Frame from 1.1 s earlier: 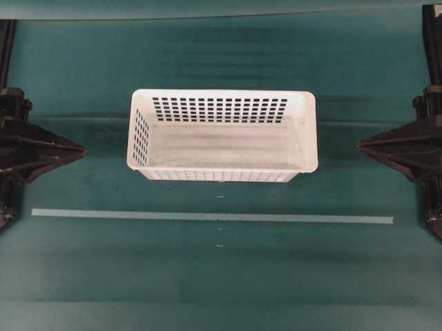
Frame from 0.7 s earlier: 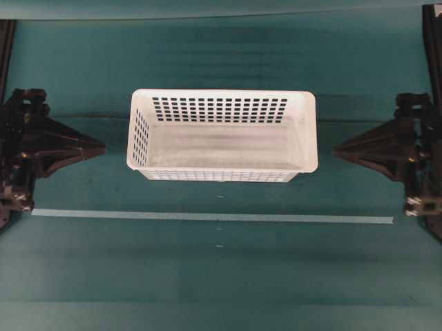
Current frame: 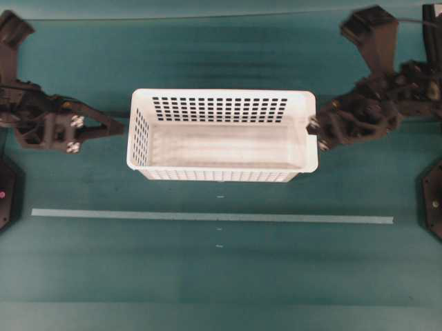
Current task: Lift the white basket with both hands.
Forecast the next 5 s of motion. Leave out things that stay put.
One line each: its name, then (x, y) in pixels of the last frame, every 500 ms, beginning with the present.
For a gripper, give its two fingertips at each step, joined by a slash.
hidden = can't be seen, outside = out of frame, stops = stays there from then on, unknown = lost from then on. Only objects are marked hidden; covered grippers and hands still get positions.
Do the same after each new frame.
robot's left gripper: (128, 127)/(128, 127) (131, 128)/(131, 128) (128, 131)/(129, 131) (112, 131)/(140, 133) (116, 132)/(158, 134) (131, 142)/(172, 145) (134, 144)/(173, 147) (152, 146)/(155, 146) (152, 146)/(155, 146) (152, 144)/(155, 144) (151, 142)/(155, 142)
robot's right gripper: (306, 128)/(306, 127) (324, 122)/(324, 122) (315, 122)/(320, 121) (290, 122)/(337, 118) (284, 125)/(330, 123) (279, 138)/(323, 138) (277, 137)/(320, 139) (289, 135)/(297, 136) stops

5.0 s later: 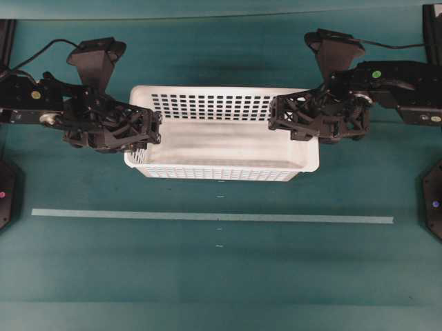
white perforated plastic basket: (222, 133) (223, 152) (220, 179) (221, 196) (222, 200) stops
robot's left gripper: (151, 142)/(155, 142) (149, 169)/(152, 169) (144, 190)/(148, 190) (145, 208)/(148, 208) (146, 211)/(149, 211) (143, 213)/(146, 214) (138, 213)/(149, 215) (120, 211)/(157, 217) (122, 210)/(159, 215) (110, 203)/(146, 206) (90, 191)/(117, 195)
robot's right gripper: (291, 135)/(299, 136) (292, 154)/(300, 154) (290, 183)/(298, 183) (292, 203)/(300, 202) (292, 206)/(300, 206) (293, 207)/(301, 207) (291, 207)/(300, 207) (272, 212)/(316, 208) (275, 203)/(320, 200) (292, 187)/(338, 186) (292, 174)/(328, 169)

